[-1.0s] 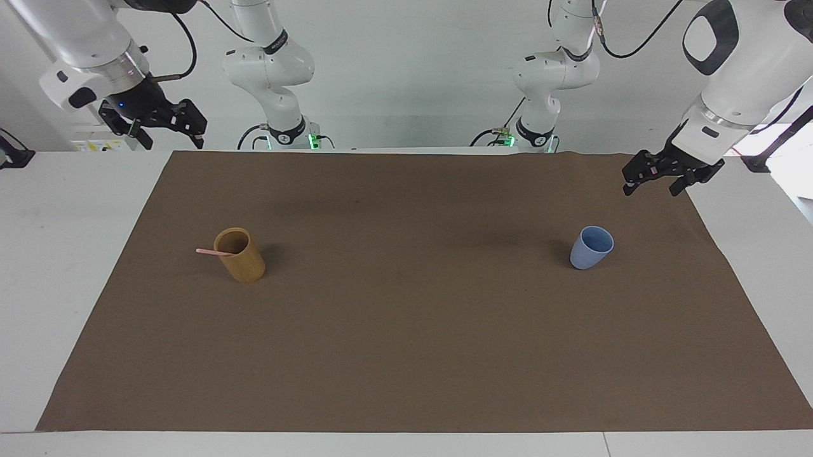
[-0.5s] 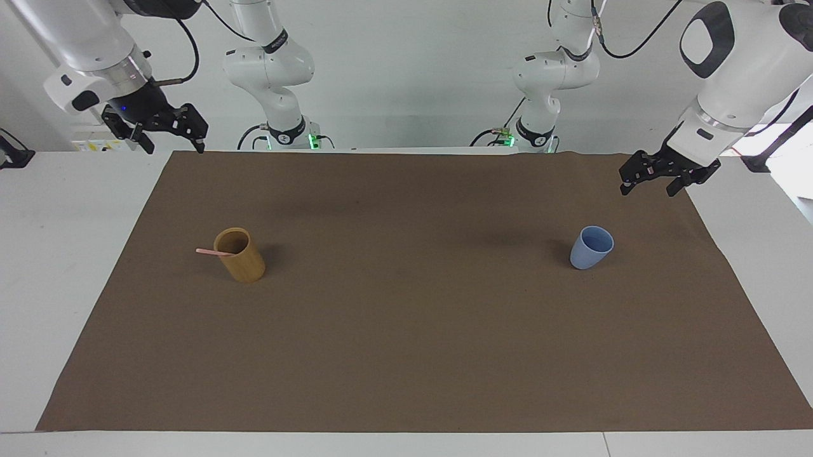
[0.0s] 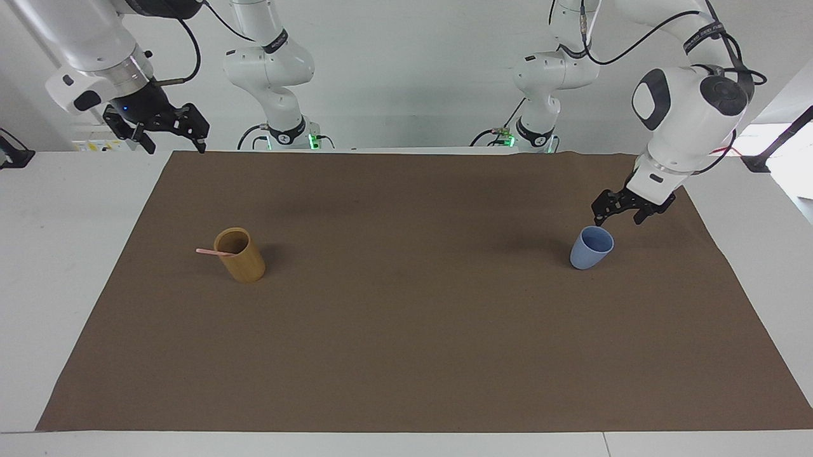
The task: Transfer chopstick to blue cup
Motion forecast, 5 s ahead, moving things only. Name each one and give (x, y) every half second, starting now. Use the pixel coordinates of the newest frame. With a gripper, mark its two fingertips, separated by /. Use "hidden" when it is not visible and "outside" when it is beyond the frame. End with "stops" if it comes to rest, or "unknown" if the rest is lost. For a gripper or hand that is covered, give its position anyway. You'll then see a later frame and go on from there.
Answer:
blue cup: (591, 248) (591, 248) (582, 247) (560, 239) (516, 225) (433, 228) (406, 238) stops
pink chopstick: (222, 254) (222, 254) (222, 254) (222, 254) (222, 254) (222, 254) (223, 254) (225, 253) (216, 225) (252, 195) (372, 189)
robot's left gripper: (599, 224)/(635, 221) (608, 236)/(639, 231) (602, 236)/(625, 232) (581, 230)/(583, 230) (517, 210)/(519, 209) (442, 220)/(444, 220) (416, 229)/(420, 228) (402, 228)/(432, 225) (485, 214)/(520, 208) (608, 201)/(647, 197) (656, 192)/(698, 190)
robot's right gripper: (154, 151)/(201, 150) (155, 152)/(202, 151) (152, 183)/(199, 183) (172, 224)/(215, 223) (187, 261)/(219, 261) (195, 257)/(220, 254) (199, 256)/(217, 254) (204, 259)/(209, 258) (189, 227)/(194, 226) (233, 193)/(238, 192) (372, 184)/(377, 184)

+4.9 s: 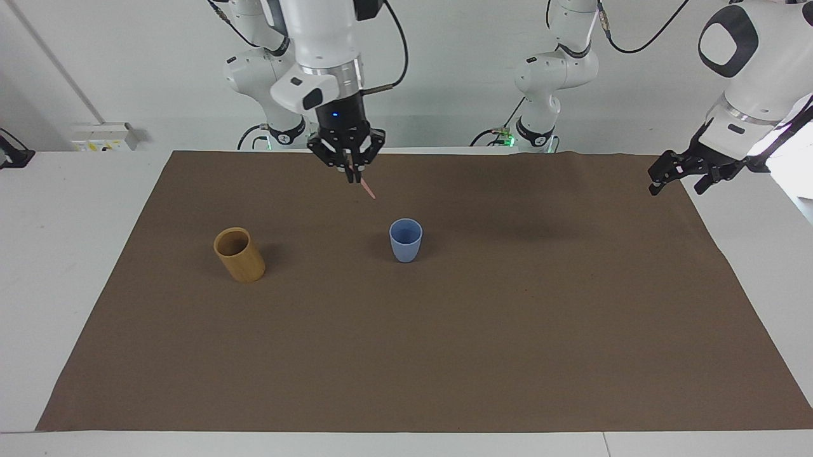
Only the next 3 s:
pink chopstick: (365, 185) (409, 211) (403, 223) (399, 235) stops
robot's left gripper: (656, 192)/(698, 190) (654, 192)/(696, 190) (653, 190)/(695, 189) (645, 183)/(689, 182) (646, 183)/(689, 182) (636, 182)/(679, 182) (636, 181)/(679, 182)
robot's right gripper: (358, 182)/(362, 182) (400, 207)/(405, 207) (396, 219)/(401, 219) (381, 218)/(401, 218) (299, 203)/(346, 209) (183, 152)/(230, 159) (157, 140)/(205, 143)

